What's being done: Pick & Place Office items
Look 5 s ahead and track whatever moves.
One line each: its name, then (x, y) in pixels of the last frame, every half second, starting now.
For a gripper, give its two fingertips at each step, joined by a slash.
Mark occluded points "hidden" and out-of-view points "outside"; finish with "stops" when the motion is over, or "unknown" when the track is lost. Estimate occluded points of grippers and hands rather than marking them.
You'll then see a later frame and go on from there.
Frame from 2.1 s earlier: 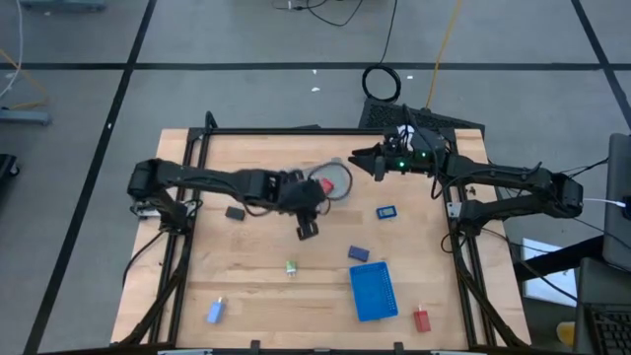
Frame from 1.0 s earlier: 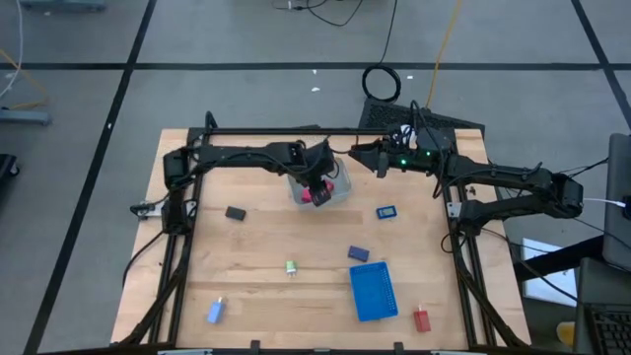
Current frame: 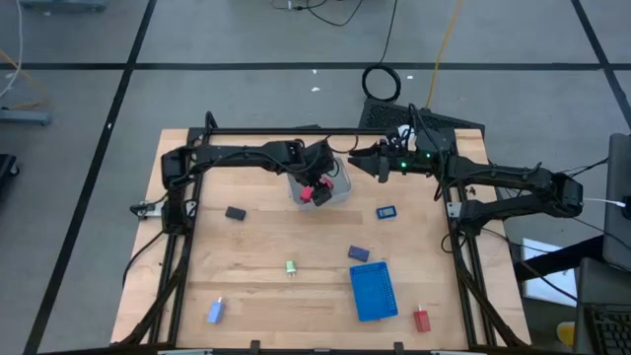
robot's left gripper: (321, 179)/(328, 192) (319, 154)/(326, 168) (336, 167)/(339, 184) (336, 188)/(339, 206) (336, 200)/(337, 217) (313, 224)/(322, 227) (284, 252)/(295, 251) (281, 272)/(299, 272) (281, 265)/(301, 264) (276, 260)/(296, 259) (275, 261)/(295, 260)
robot's right gripper: (350, 156)/(351, 150) (365, 151)/(364, 142) (383, 153)/(381, 142) (383, 163)/(380, 151) (382, 193)/(376, 181) (381, 212)/(377, 201) (381, 230)/(378, 219) stops

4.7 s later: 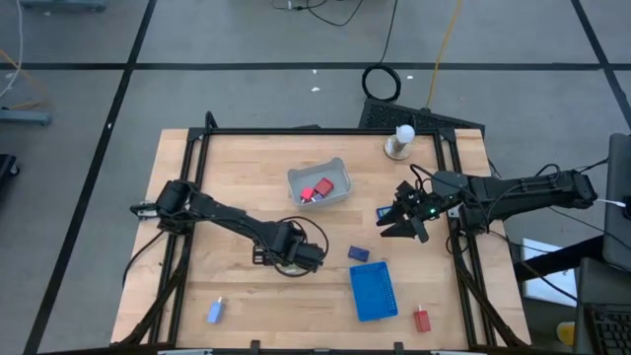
robot's left gripper: (276, 259)/(296, 258) (276, 265)/(296, 264) (278, 273)/(298, 273) (280, 269)/(299, 269) (286, 266)/(295, 266) (294, 267)/(303, 268) (304, 237)/(313, 239) (307, 191)/(315, 196) (309, 164)/(317, 169) (316, 178)/(323, 183) (312, 174)/(322, 180)
robot's right gripper: (381, 232)/(377, 223) (381, 232)/(377, 222) (381, 230)/(376, 221) (381, 230)/(377, 221) (381, 230)/(377, 221) (381, 230)/(377, 221) (380, 228)/(376, 219) (375, 217)/(374, 208) (373, 208)/(373, 199) (372, 200)/(373, 193) (372, 199)/(373, 191)

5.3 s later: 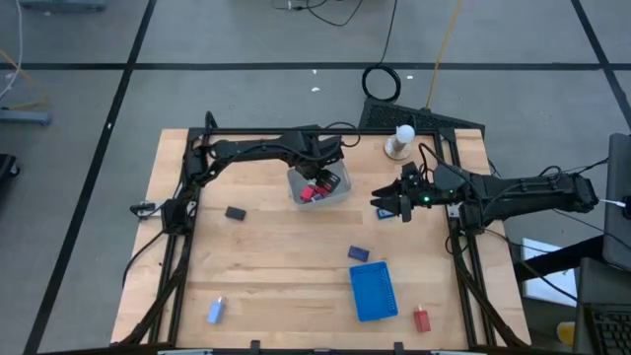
robot's left gripper: (312, 174)/(322, 181) (328, 158)/(334, 165) (325, 139)/(330, 145) (324, 167)/(328, 174) (327, 167)/(331, 175) (326, 177)/(330, 185) (333, 183)/(336, 191) (334, 188)/(336, 197) (289, 163)/(291, 174) (238, 175)/(243, 182) (228, 184)/(232, 193)
robot's right gripper: (372, 199)/(373, 191) (372, 198)/(373, 191) (372, 201)/(372, 187) (390, 189)/(392, 173) (402, 187)/(404, 173) (403, 189)/(405, 176) (397, 194)/(398, 180) (390, 204)/(392, 191) stops

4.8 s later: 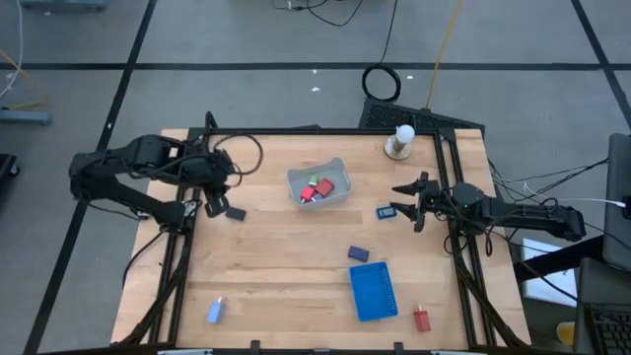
robot's left gripper: (227, 179)/(230, 188) (222, 184)/(230, 190) (218, 190)/(232, 194) (210, 195)/(235, 200) (228, 211)/(249, 215) (224, 210)/(244, 215) (221, 206)/(243, 212) (220, 209)/(242, 215) (225, 213)/(246, 219) stops

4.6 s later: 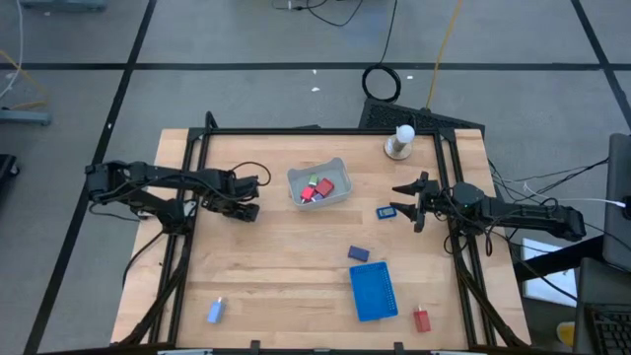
black rectangular block: (234, 212) (241, 210) (247, 209) (254, 207) (286, 205) (311, 207) (328, 219) (358, 231) (370, 252) (376, 266) (374, 270)
robot's left gripper: (225, 211)/(246, 217) (228, 212)/(243, 217) (236, 211)/(250, 217) (260, 207)/(273, 214) (291, 202)/(301, 212) (313, 199)/(316, 215) (332, 212)/(331, 231) (362, 223)/(359, 244) (378, 243)/(375, 265) (380, 261)/(377, 283) (377, 263)/(375, 283)

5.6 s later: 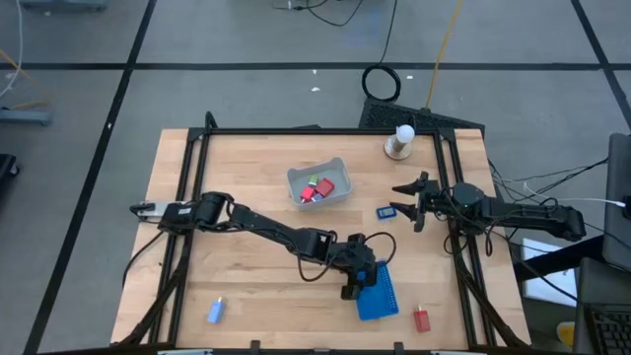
black rectangular block: (371, 275) (369, 280) (373, 288) stops
robot's left gripper: (374, 266)/(373, 285) (373, 271)/(371, 291) (377, 265)/(374, 290) (376, 247)/(374, 273) (351, 232)/(353, 258) (294, 224)/(303, 246) (266, 230)/(282, 248) (240, 239)/(259, 255) (201, 263)/(222, 277) (190, 295)/(210, 308) (194, 301)/(212, 316)

